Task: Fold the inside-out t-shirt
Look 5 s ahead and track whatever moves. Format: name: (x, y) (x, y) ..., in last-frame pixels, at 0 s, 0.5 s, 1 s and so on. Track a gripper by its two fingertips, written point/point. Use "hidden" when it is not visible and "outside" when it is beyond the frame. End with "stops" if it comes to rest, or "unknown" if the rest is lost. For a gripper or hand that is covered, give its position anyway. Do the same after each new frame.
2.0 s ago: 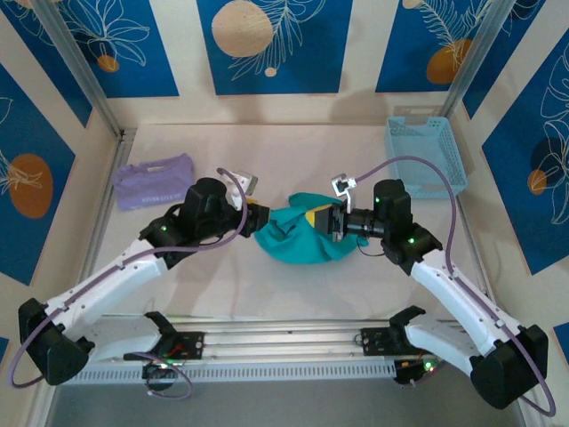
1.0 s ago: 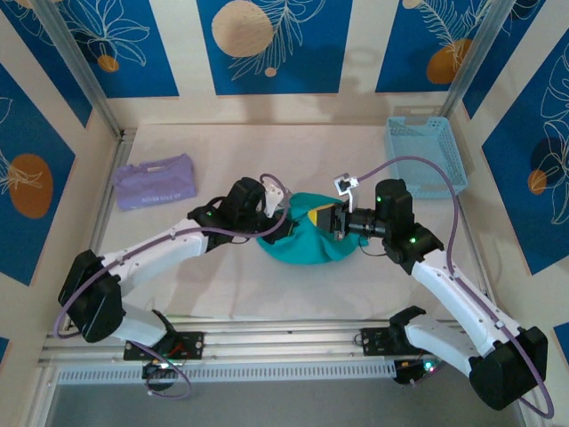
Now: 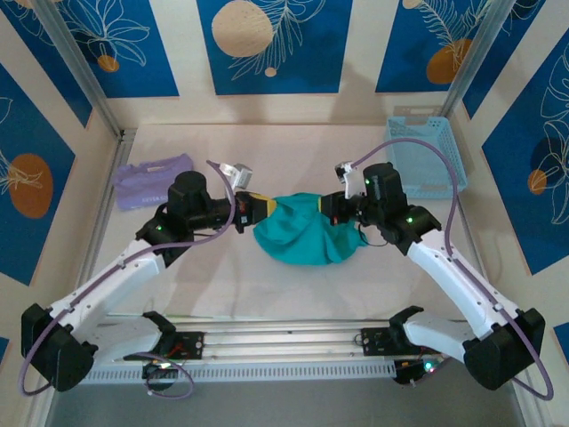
robot's left gripper: (274, 203)/(274, 203) (279, 206)/(279, 206) (280, 207)/(280, 207) (278, 208)/(278, 208) (278, 208)/(278, 208) (278, 207)/(278, 207) (277, 207)/(277, 207) (277, 207)/(277, 207) (275, 206)/(275, 206) (261, 195)/(261, 195) (256, 206)/(261, 208)
robot's right gripper: (320, 201)/(321, 201) (313, 227)/(322, 222) (287, 247)/(297, 236) (300, 222)/(301, 221) (284, 236)/(291, 228) (283, 232)/(291, 224) (290, 220)/(291, 219) (280, 234)/(289, 224) (283, 222)/(284, 222) (303, 214)/(303, 214) (300, 214)/(300, 214)

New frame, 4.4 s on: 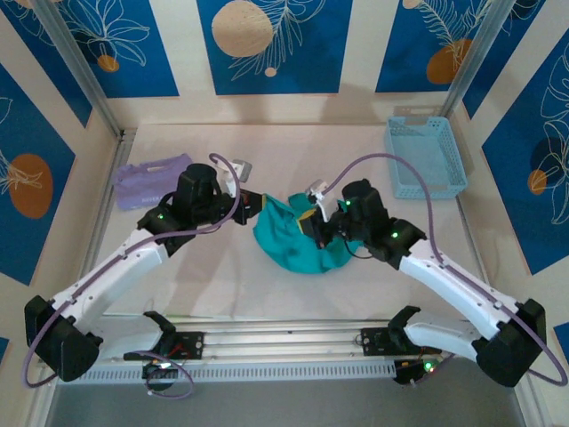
robot's left gripper: (264, 198)/(264, 198) (258, 203)/(259, 203) (252, 220)/(268, 222) (271, 219)/(271, 219) (273, 219)/(273, 219) (273, 225)/(273, 225) (250, 211)/(250, 211) (236, 220)/(250, 223) (245, 222)/(246, 223) (264, 231)/(265, 231) (249, 232)/(258, 240)
robot's right gripper: (298, 220)/(299, 220) (304, 213)/(304, 213) (293, 215)/(293, 215) (307, 211)/(307, 211) (306, 223)/(312, 217) (290, 223)/(301, 210) (280, 213)/(280, 212) (267, 216)/(267, 215) (274, 219)/(274, 219) (288, 212)/(288, 212) (287, 217)/(288, 217)

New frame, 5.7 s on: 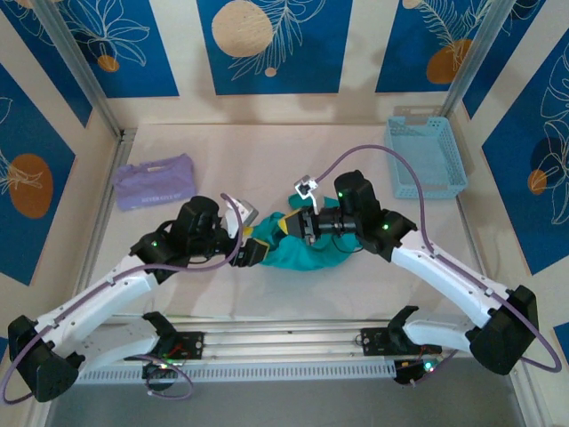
teal t-shirt: (309, 237) (309, 237) (308, 239) (308, 240) (308, 240) (308, 240) (308, 240) (306, 244) (304, 251) (300, 228) (292, 160)
robot's left gripper: (253, 232)/(268, 247) (255, 229)/(255, 229) (266, 222)/(266, 222) (269, 224)/(269, 225) (269, 224)/(269, 224) (260, 223)/(260, 223) (259, 232)/(259, 232) (259, 282)/(267, 286) (247, 231)/(267, 235) (266, 222)/(270, 223) (244, 138)/(244, 138)
robot's right gripper: (280, 223)/(281, 222) (285, 228)/(286, 227) (297, 230)/(305, 224) (285, 242)/(300, 231) (298, 241)/(306, 237) (307, 228)/(308, 228) (307, 236)/(307, 236) (314, 278)/(322, 277) (311, 221)/(329, 219) (313, 216)/(316, 215) (341, 130)/(342, 130)

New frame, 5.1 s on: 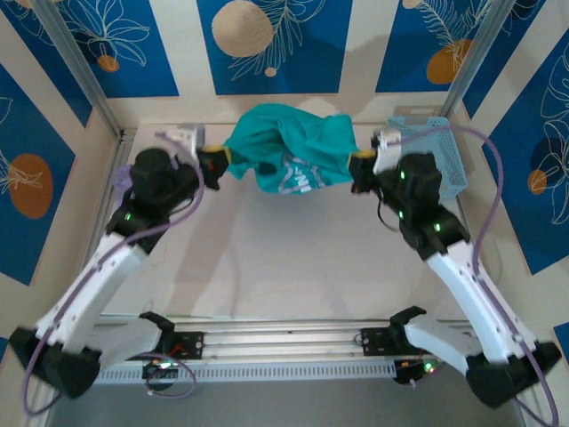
teal t-shirt: (291, 147) (283, 214) (283, 215) (283, 216) (285, 235) (287, 263) (287, 263) (285, 261) (288, 250) (291, 252) (293, 252)
robot's left gripper: (230, 149)/(230, 149) (224, 241)/(224, 241) (224, 234)/(224, 234) (221, 224)/(221, 224) (216, 195)/(216, 195) (222, 220)/(222, 220) (221, 218)/(221, 218) (215, 219)/(215, 219) (211, 211)/(226, 211) (242, 231)/(259, 235) (250, 219)/(262, 221)
robot's right gripper: (352, 152)/(353, 152) (324, 244)/(339, 240) (284, 232)/(299, 223) (294, 198)/(294, 197) (331, 181)/(332, 180) (317, 224)/(323, 221) (285, 238)/(302, 217) (281, 211)/(281, 210) (287, 199)/(287, 199) (286, 203)/(287, 203) (291, 208)/(292, 208)

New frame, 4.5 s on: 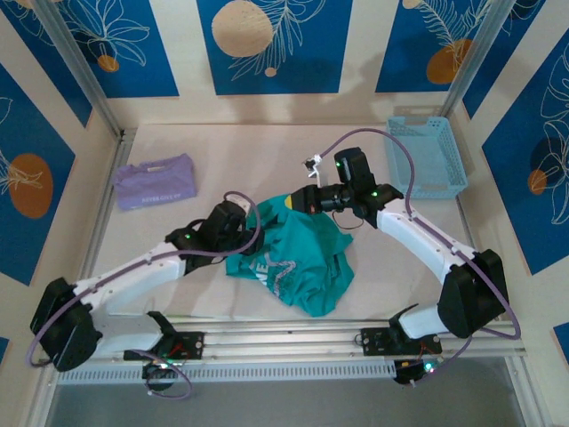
robot's left gripper: (242, 230)/(259, 234) (249, 219)/(262, 221) (259, 206)/(260, 206) (266, 211)/(266, 211) (265, 213)/(265, 213) (265, 213)/(265, 213) (263, 212)/(263, 212) (252, 208)/(252, 208) (246, 207)/(246, 207) (249, 209)/(249, 209) (242, 206)/(242, 206)
robot's right gripper: (286, 202)/(287, 202) (291, 208)/(292, 208) (304, 201)/(305, 200) (304, 207)/(313, 204) (286, 227)/(292, 221) (275, 226)/(284, 218) (279, 223)/(280, 222) (285, 218)/(286, 217) (285, 217)/(288, 214) (283, 224)/(294, 217) (284, 223)/(284, 222)

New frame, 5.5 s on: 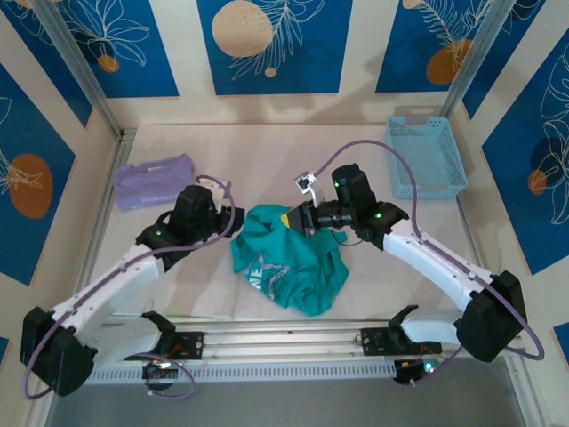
robot's left gripper: (226, 208)/(241, 211) (257, 223)/(269, 230) (271, 221)/(280, 227) (282, 218)/(282, 218) (272, 209)/(273, 209) (271, 206)/(271, 206) (266, 206)/(266, 206) (251, 201)/(251, 201) (246, 209)/(257, 213) (256, 214)/(264, 218) (261, 213)/(269, 217)
robot's right gripper: (283, 217)/(283, 217) (286, 219)/(286, 219) (288, 218)/(288, 218) (294, 219)/(294, 219) (298, 200)/(303, 197) (287, 227)/(301, 218) (286, 223)/(291, 220) (284, 216)/(285, 216) stops

